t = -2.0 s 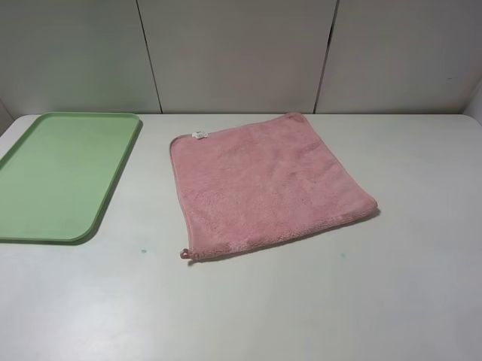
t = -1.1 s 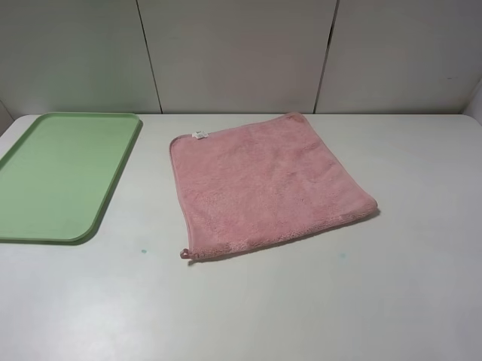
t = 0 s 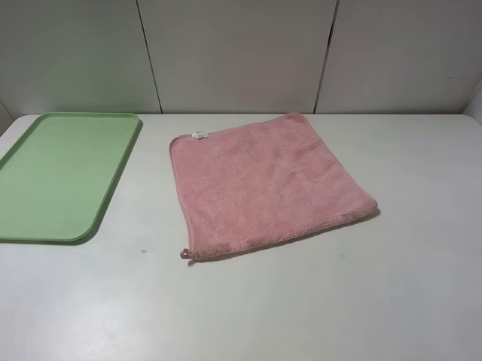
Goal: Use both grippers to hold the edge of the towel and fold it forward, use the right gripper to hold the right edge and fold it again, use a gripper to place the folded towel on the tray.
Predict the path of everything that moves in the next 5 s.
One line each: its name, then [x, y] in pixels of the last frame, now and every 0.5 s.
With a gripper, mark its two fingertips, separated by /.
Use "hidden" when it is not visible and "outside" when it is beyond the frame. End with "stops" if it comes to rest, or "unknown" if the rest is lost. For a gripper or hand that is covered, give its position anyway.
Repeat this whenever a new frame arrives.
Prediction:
left gripper: outside outside outside [49, 192]/[6, 138] [74, 205]/[41, 150] [118, 229]/[103, 172] [130, 244]/[123, 185] [135, 257]/[133, 196] [141, 268]/[143, 206] [153, 277]/[156, 213] [162, 275]/[164, 212]
right gripper: outside outside outside [473, 141]/[480, 105] [432, 150]/[445, 111] [359, 165]/[378, 120] [352, 180]/[365, 133] [362, 194]/[366, 148] [369, 209]/[365, 163] [368, 226]/[357, 183] [368, 235]/[355, 193]

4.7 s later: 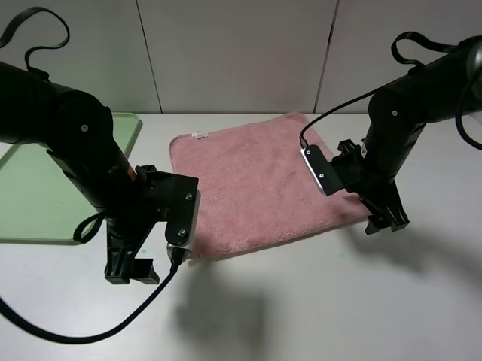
left gripper: [157, 281]/[160, 216] [164, 272]/[166, 209] [172, 263]/[172, 202] [194, 261]/[195, 201] [224, 261]/[228, 200] [222, 265]/[227, 208] [219, 275]/[226, 222] [218, 268]/[223, 228] [216, 258]/[220, 233] [215, 249]/[217, 239] [212, 246]/[213, 237]
right gripper: [368, 232]/[354, 190] [369, 237]/[355, 195] [370, 242]/[356, 200] [367, 243]/[353, 201] [361, 244]/[349, 201] [357, 244]/[345, 201] [354, 244]/[343, 200] [349, 235]/[341, 202] [344, 226]/[339, 204] [339, 216]/[337, 206] [346, 209]/[344, 199]

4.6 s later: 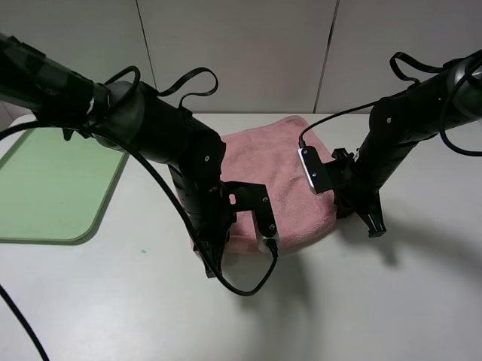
pink towel: [261, 188] [261, 191] [262, 194] [262, 197] [272, 206] [283, 215] [286, 218] [284, 216] [281, 215] [277, 213] [272, 211]
left gripper: [215, 248]/[216, 239] [211, 246]/[213, 237] [208, 244]/[209, 235] [205, 242]/[206, 233] [214, 257]/[215, 248] [223, 273]/[225, 263] [225, 272]/[227, 262] [218, 247]/[220, 237] [212, 223]/[213, 213] [205, 209]/[206, 199] [199, 198]/[200, 189]
right gripper: [339, 215]/[337, 206] [347, 208]/[346, 198] [355, 201]/[354, 191] [363, 194]/[363, 183] [379, 198]/[380, 187] [396, 203]/[396, 191] [402, 202]/[402, 189] [385, 185]/[385, 173] [368, 168]/[367, 158] [357, 163]/[357, 153] [349, 162]/[349, 152]

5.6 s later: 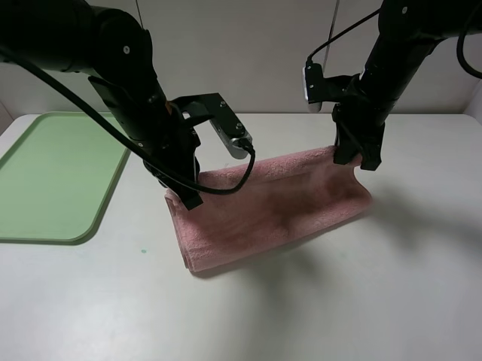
left gripper: [191, 185]/[192, 176] [193, 186]/[185, 168] [195, 186]/[179, 159] [192, 178]/[167, 141] [117, 156]/[77, 102] outside outside outside outside outside outside
right gripper: [338, 160]/[338, 150] [332, 162]/[336, 145] [326, 164]/[333, 139] [320, 165]/[331, 133] [310, 161]/[339, 134] [309, 161]/[345, 135] [309, 161]/[345, 135] [308, 161]/[344, 135] [306, 160]/[342, 135] [302, 164]/[337, 138] [296, 173]/[329, 144]

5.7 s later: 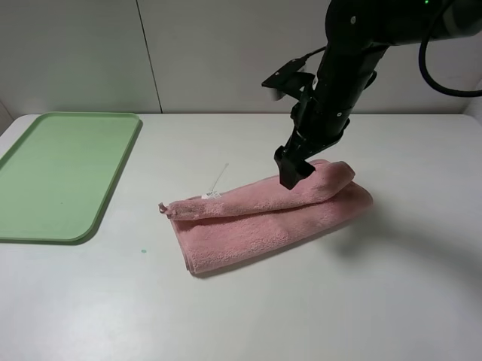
pink towel: [266, 215] [266, 215] [266, 215] [265, 215] [265, 213] [264, 210] [264, 210] [264, 210] [264, 209] [264, 209] [272, 206]
right gripper: [288, 187]/[318, 152] [294, 193]/[315, 161] [300, 199]/[312, 169] [297, 200]/[307, 172] [294, 195]/[303, 171] [299, 175]/[312, 154] [316, 161]/[344, 141] [319, 171]/[350, 154] [323, 182]/[357, 166] [326, 191]/[361, 176] [334, 183]/[357, 172]

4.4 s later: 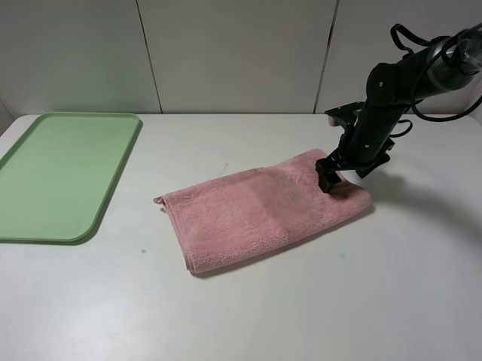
pink towel: [264, 209] [270, 206] [278, 203] [293, 196] [337, 170] [337, 169] [336, 169] [324, 176] [315, 183] [314, 185] [313, 187]
right gripper: [326, 191]/[361, 176] [332, 185]/[358, 173] [340, 177]/[354, 169] [352, 164]/[357, 159] [386, 128]/[389, 123] [370, 125]/[374, 121] [353, 125]/[357, 122] [327, 143]/[332, 140] [305, 157]/[313, 152] [297, 158]/[328, 141] [291, 159]/[341, 131]

